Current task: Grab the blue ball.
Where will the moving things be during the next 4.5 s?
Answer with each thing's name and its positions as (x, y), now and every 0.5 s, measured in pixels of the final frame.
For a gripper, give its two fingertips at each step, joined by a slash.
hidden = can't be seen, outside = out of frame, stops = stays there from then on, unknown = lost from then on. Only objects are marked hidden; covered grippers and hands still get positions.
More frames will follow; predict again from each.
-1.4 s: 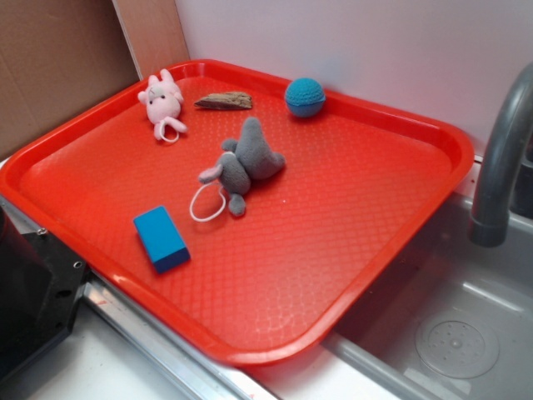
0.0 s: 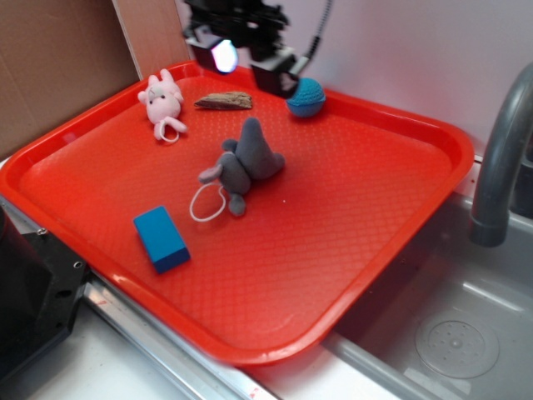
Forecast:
blue textured ball: (305, 97) (305, 97) (305, 97) (305, 97) (305, 97) (298, 95) (241, 66) (149, 18) (110, 4) (90, 0)
robot's right gripper: (233, 57)/(283, 70) (258, 54)/(306, 67) (253, 51)/(300, 64) (263, 86)/(305, 102) (282, 90)/(323, 108) (289, 93)/(317, 106) (244, 56)/(268, 63) (143, 8)/(168, 12) outside outside

